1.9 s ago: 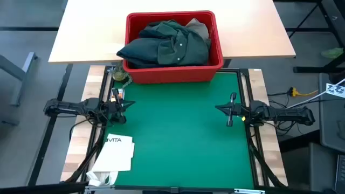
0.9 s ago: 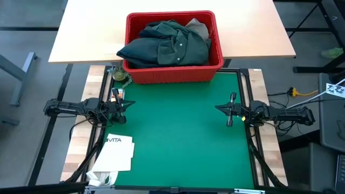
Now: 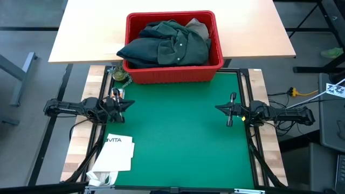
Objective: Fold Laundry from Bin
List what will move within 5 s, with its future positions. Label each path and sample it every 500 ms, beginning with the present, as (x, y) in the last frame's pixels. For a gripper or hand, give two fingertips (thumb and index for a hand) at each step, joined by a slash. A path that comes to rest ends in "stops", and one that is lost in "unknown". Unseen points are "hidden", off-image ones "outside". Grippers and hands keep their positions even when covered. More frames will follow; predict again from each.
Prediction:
dark blue jeans: (154, 50) (154, 50) (154, 50) (154, 50) (154, 50) (154, 50) (154, 50) (154, 48) (155, 40) (154, 36) (156, 35)
left gripper: (135, 101)/(135, 102) (123, 89)/(126, 95) (116, 69)/(122, 77) (125, 52)/(134, 73) (128, 51)/(136, 69) (129, 52)/(135, 64) (132, 53)/(136, 61) (136, 48)/(138, 52) (140, 34)/(142, 37) (144, 24)/(145, 27) (148, 21)/(150, 23)
right gripper: (215, 107)/(215, 106) (215, 107)/(215, 106) (215, 107)/(215, 106) (216, 104)/(216, 103) (216, 103)/(216, 102) (216, 103)/(216, 102) (216, 103)/(216, 102) (216, 103)/(216, 101) (219, 99)/(222, 96) (223, 92)/(229, 85) (214, 84)/(222, 76)
hand on the left: outside outside outside outside outside outside outside outside outside (134, 186)/(125, 176) (139, 183)/(130, 171)

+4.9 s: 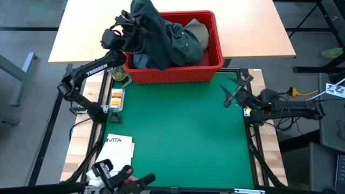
dark blue jeans: (156, 34) (157, 36) (157, 36) (157, 37) (157, 36) (161, 37) (171, 40) (180, 42) (186, 48) (186, 53) (186, 52)
green button shirt: (183, 42) (183, 43) (184, 43) (184, 42) (184, 39) (185, 37) (187, 36) (189, 34) (191, 35) stops
left gripper: (148, 20)/(149, 23) (149, 22)/(150, 24) (150, 22)/(151, 24) (150, 22)/(151, 25) (150, 22)/(151, 24) (149, 20)/(150, 22) (150, 19)/(151, 21) (150, 17)/(151, 19) (153, 19)/(153, 21) (155, 21)/(156, 24) (155, 18)/(156, 20)
right gripper: (219, 85)/(228, 78) (194, 79)/(197, 68) (184, 71)/(190, 61) (176, 63)/(183, 54) (176, 54)/(180, 49) (182, 46)/(184, 43) (196, 37)/(197, 34) (210, 29)/(210, 26) (218, 30)/(218, 28) (217, 33)/(217, 31) (221, 36)/(219, 29)

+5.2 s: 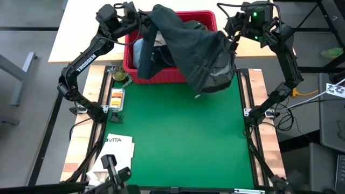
dark blue jeans: (186, 52) (176, 58) stops
right gripper: (223, 39)/(220, 29) (226, 41)/(224, 29) (211, 65)/(209, 55) (192, 81)/(191, 70) (177, 90)/(179, 80) (171, 95)/(176, 87) (170, 95)/(177, 88) (166, 99)/(175, 93) (164, 94)/(174, 91) (165, 91)/(173, 89) (168, 89)/(172, 88)

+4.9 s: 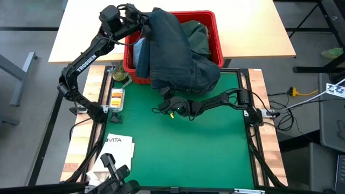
dark blue jeans: (175, 57) (175, 56) (175, 56) (176, 59) (180, 66) (186, 76) (190, 85) (190, 94) (189, 105) (189, 123) (189, 131)
left gripper: (155, 17)/(155, 19) (155, 17)/(155, 19) (155, 17)/(155, 19) (156, 22)/(157, 24) (160, 38)/(160, 40) (166, 66)/(165, 68) (170, 92)/(169, 94) (172, 115)/(171, 117) (172, 135)/(171, 137) (170, 149)/(168, 151) (167, 157)/(165, 160)
right gripper: (167, 89)/(172, 88) (169, 86)/(171, 86) (170, 85)/(173, 84) (174, 88)/(176, 87) (188, 95)/(189, 93) (213, 101)/(213, 99) (228, 105)/(228, 103) (228, 108)/(228, 106) (225, 127)/(224, 125) (226, 156)/(226, 154) (225, 168)/(226, 166)

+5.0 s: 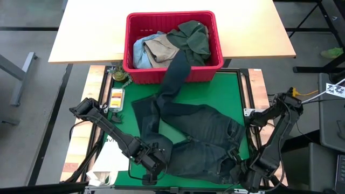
left gripper: (167, 157)/(165, 160) (168, 158)/(164, 161) (168, 167)/(158, 176) (175, 156)/(164, 168) (174, 147)/(167, 159) (171, 147)/(167, 153) (166, 145)/(164, 148) (161, 142)/(160, 144) (163, 141)/(159, 146) (167, 142)/(160, 153) (169, 151)/(160, 162)
right gripper: (225, 168)/(226, 166) (225, 168)/(226, 166) (226, 170)/(227, 165) (224, 173)/(229, 165) (217, 170)/(222, 160) (215, 163)/(218, 157) (212, 155)/(213, 153) (210, 151)/(211, 149) (212, 156)/(211, 151) (217, 166)/(215, 157) (222, 177)/(221, 167)

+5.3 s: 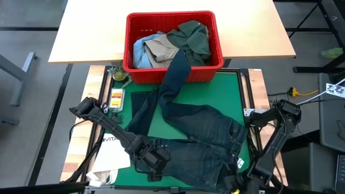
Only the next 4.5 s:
left gripper: (170, 157)/(160, 167) (169, 158)/(159, 169) (168, 159)/(159, 169) (166, 164)/(155, 173) (161, 172)/(149, 180) (160, 175)/(151, 181) (159, 177)/(155, 180) (161, 178)/(156, 182) (170, 171)/(162, 179) (177, 162)/(170, 172)
right gripper: (226, 183)/(225, 174) (230, 188)/(230, 178) (231, 188)/(232, 178) (231, 186)/(233, 177) (231, 185)/(233, 177) (233, 186)/(234, 181) (236, 187)/(237, 185) (236, 189)/(238, 184) (229, 188)/(231, 179) (220, 185)/(223, 174)

